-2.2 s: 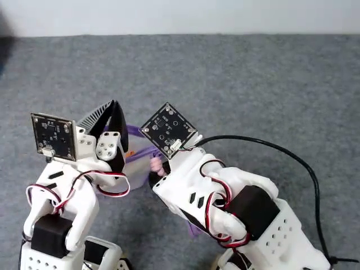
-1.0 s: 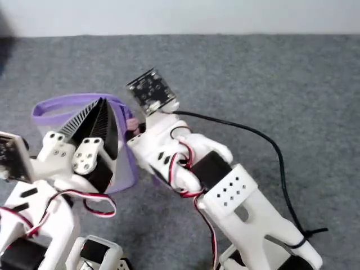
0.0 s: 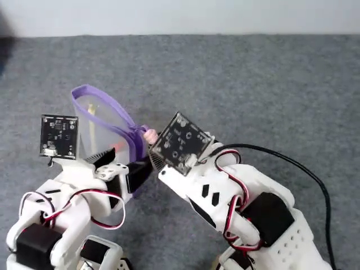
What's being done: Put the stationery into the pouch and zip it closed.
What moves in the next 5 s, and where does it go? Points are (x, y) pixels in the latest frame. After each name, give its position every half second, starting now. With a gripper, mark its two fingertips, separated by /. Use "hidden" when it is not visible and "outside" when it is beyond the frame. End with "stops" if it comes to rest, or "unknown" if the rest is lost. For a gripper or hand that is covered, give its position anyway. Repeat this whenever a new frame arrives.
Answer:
purple-trimmed mesh pouch: (110, 141) (112, 140) (115, 141) (118, 143) (115, 145) (107, 147) (109, 147) (114, 146) stops
yellow pen: (94, 136) (98, 134) (102, 137) (107, 139) (106, 141) (101, 142) (103, 142) (107, 142) (107, 142) (105, 140) (109, 137)
orange-tipped pen with barcode: (106, 160) (108, 157) (111, 159) (114, 161) (116, 162) hidden hidden hidden hidden hidden hidden
left gripper: (115, 148)/(153, 160) (118, 142)/(152, 154) (120, 149)/(156, 163) (121, 157)/(159, 172) (112, 154)/(151, 166) (94, 145)/(128, 146) (103, 146)/(127, 148) (122, 148)/(141, 155) (118, 150)/(143, 161) (112, 149)/(140, 153) (108, 148)/(124, 147)
right gripper: (149, 144)/(156, 138) (149, 146)/(157, 140) (148, 144)/(157, 137) (148, 142)/(157, 134) (143, 142)/(152, 133) (138, 144)/(147, 135) (141, 141)/(150, 132) (140, 140)/(149, 130) (137, 142)/(146, 132) (141, 142)/(150, 132) (145, 141)/(154, 131)

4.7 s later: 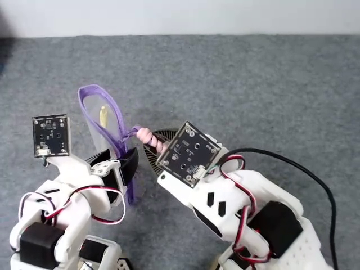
purple-trimmed mesh pouch: (111, 144) (115, 143) (114, 150) (112, 158) (111, 159) (111, 159) (106, 156) (110, 154) (120, 132) (125, 125) (121, 142)
yellow pen: (105, 140) (112, 135) hidden hidden hidden hidden hidden hidden hidden hidden hidden
green and white glue stick: hidden hidden hidden hidden hidden hidden hidden hidden hidden (126, 132) (120, 146)
left gripper: (109, 148)/(136, 147) (107, 148)/(116, 146) (102, 156)/(110, 154) (96, 169)/(106, 168) (94, 169)/(105, 168) (94, 169)/(105, 168) (88, 165)/(100, 163) (92, 164)/(102, 161) (97, 162)/(101, 163) (97, 157)/(109, 159) (84, 147)/(118, 152)
right gripper: (143, 142)/(152, 132) (147, 141)/(155, 130) (159, 92)/(167, 85) (165, 65)/(171, 62) (153, 143)/(170, 129) (115, 182)/(133, 162) (105, 159)/(115, 150) (111, 129)/(118, 123) (135, 90)/(141, 85) (137, 107)/(143, 102) (132, 133)/(139, 127)

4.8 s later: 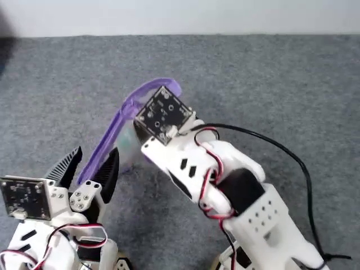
purple-trimmed mesh pouch: (127, 134) (114, 155) (109, 163) (109, 163) (109, 164) (108, 163) (107, 162) (110, 161) (110, 159) (110, 158) (111, 155)
green and white glue stick: (127, 140) (111, 154) hidden hidden hidden hidden hidden hidden hidden hidden hidden
left gripper: (80, 146)/(116, 147) (90, 147)/(121, 159) (100, 149)/(117, 158) (103, 150)/(114, 155) (103, 151)/(114, 156) (102, 151)/(113, 155) (98, 150)/(110, 153) (99, 150)/(115, 155) (97, 161)/(112, 161) (98, 161)/(109, 159) (99, 159)/(109, 158)
right gripper: (134, 120)/(141, 115) (129, 153)/(135, 145) (128, 155)/(135, 146) (132, 138)/(137, 131) (127, 152)/(135, 141) (117, 176)/(129, 159) (111, 160)/(120, 150) (114, 144)/(121, 137) (114, 138)/(121, 131) (114, 133)/(121, 125) (122, 112)/(129, 105)

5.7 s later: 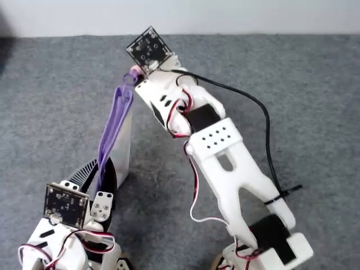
purple-trimmed mesh pouch: (112, 152) (136, 147) (160, 143) (183, 163) (184, 171) stops
yellow pen: hidden hidden (146, 137) (166, 159) (169, 165) (169, 162) stops
green and white glue stick: hidden hidden (144, 140) (172, 167) (177, 171) (182, 168) stops
white pen: hidden hidden (142, 168) (166, 185) (167, 189) (171, 187) stops
orange-tipped pen with barcode: hidden hidden (146, 148) (164, 169) (165, 174) stops
left gripper: (100, 157)/(109, 157) (99, 158)/(121, 162) (97, 158)/(133, 167) (91, 161)/(126, 168) (77, 168)/(112, 169) (73, 171)/(103, 169) (82, 172)/(102, 171) (92, 172)/(101, 173) (102, 177)/(108, 178) (99, 179)/(105, 182) (99, 180)/(105, 182)
right gripper: (137, 77)/(143, 71) (163, 77)/(170, 72) (190, 78)/(196, 73) (205, 98)/(212, 94) (213, 117)/(226, 111) (218, 136)/(236, 129) (221, 158)/(235, 153) (223, 180)/(234, 176) (240, 187)/(247, 185) (241, 189)/(247, 188) (241, 190)/(247, 189)

